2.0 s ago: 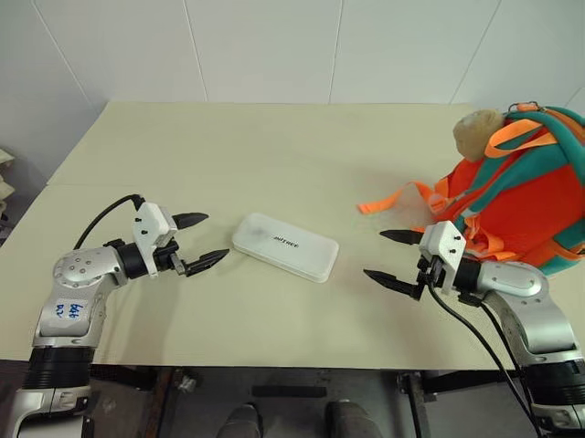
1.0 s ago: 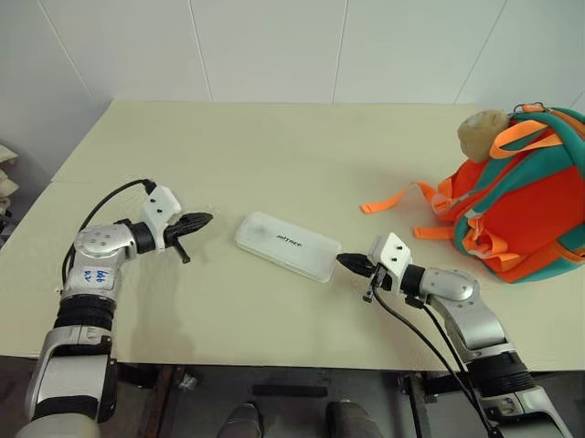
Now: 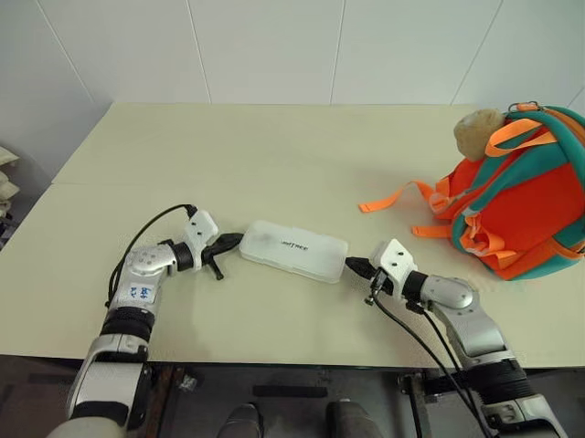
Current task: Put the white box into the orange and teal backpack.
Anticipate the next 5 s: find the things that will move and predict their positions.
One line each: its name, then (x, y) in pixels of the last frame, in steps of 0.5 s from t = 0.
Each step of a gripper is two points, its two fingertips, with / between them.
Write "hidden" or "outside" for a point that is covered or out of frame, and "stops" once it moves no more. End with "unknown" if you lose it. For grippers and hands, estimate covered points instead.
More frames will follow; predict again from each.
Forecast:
white box: (293, 251) (306, 260) (312, 264) (314, 264) (320, 264) (319, 267) (313, 271) (320, 269) (308, 246) (267, 229) (249, 224)
orange and teal backpack: (525, 193) (525, 193) (525, 193) (527, 194) (533, 197) (537, 199) (537, 199) (537, 199) (528, 195) (520, 189) (520, 185)
tan plush zipper charm: (479, 135) (479, 135) (479, 135) (482, 136) (488, 139) (493, 140) (493, 140) (493, 140) (482, 137) (475, 129) (479, 125)
left gripper: (242, 235)/(243, 237) (251, 258)/(252, 261) (222, 268)/(224, 270) (238, 262)/(249, 272) (256, 260)/(271, 268) (275, 264)/(287, 269) (287, 266)/(297, 270) (295, 269)/(303, 273) (290, 254)/(297, 258) (251, 240)/(258, 245) (237, 235)/(243, 239)
right gripper: (346, 260)/(346, 262) (361, 263)/(361, 265) (370, 266)/(370, 267) (384, 254)/(374, 280) (377, 251)/(367, 287) (371, 257)/(361, 295) (365, 262)/(356, 301) (389, 255)/(372, 291) (483, 218)/(454, 229) (475, 182)/(443, 191) (449, 168)/(442, 170)

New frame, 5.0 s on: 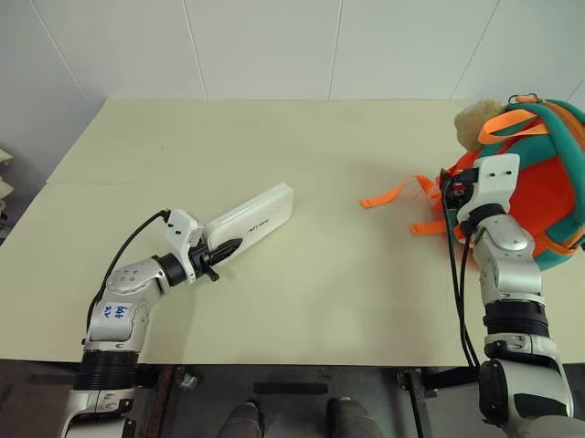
white box: (249, 224) (236, 220) (222, 220) (238, 215) (280, 188) (294, 166) (305, 179) (348, 189) (402, 185) hidden hidden
orange and teal backpack: (520, 185) (487, 181) (426, 206) (416, 199) (419, 201) (421, 208) (422, 207) (423, 205) (422, 206) stops
tan plush zipper charm: (479, 125) (421, 143) (364, 195) (370, 201) (367, 197) (369, 201) (377, 212) (377, 207) (368, 204) (363, 203) (362, 199)
left gripper: (237, 235)/(243, 239) (227, 231)/(233, 235) (211, 232)/(217, 235) (222, 227)/(229, 232) (255, 202)/(261, 209) (267, 182)/(272, 190) (274, 194)/(278, 202) (312, 196)/(314, 204) (373, 190)/(372, 200) (386, 184)/(386, 199) (370, 181)/(374, 211)
right gripper: (449, 168)/(442, 170) (393, 173)/(387, 175) (390, 244)/(387, 248) (402, 239)/(399, 243) (393, 242)/(390, 246) (398, 256)/(395, 261) (402, 252)/(399, 256) (400, 249)/(397, 254) (391, 254)/(388, 258) (383, 253)/(381, 257) (381, 249)/(379, 254)

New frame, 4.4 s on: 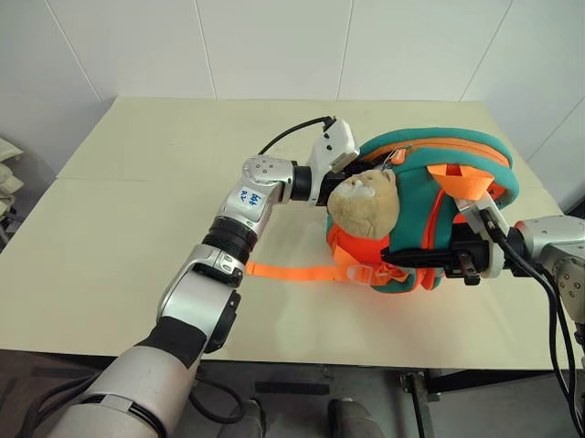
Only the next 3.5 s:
orange and teal backpack: (420, 206) (418, 204) (416, 202) (414, 200) (410, 199) (398, 200) (388, 197) (373, 188)
tan plush zipper charm: (364, 203) (362, 200) (360, 196) (357, 192) (339, 185) (289, 197) (279, 226) (274, 243)
left gripper: (389, 185)/(388, 197) (373, 181)/(376, 209) (356, 178)/(364, 221) (351, 170)/(364, 217) (330, 172)/(340, 196) (279, 186)/(287, 203) (262, 215)/(271, 237) (243, 234)/(251, 265)
right gripper: (384, 254)/(381, 258) (382, 250)/(379, 254) (380, 247)/(377, 251) (377, 243)/(374, 248) (373, 243)/(371, 247) (376, 248)/(373, 251) (384, 238)/(370, 249) (398, 219)/(366, 244)

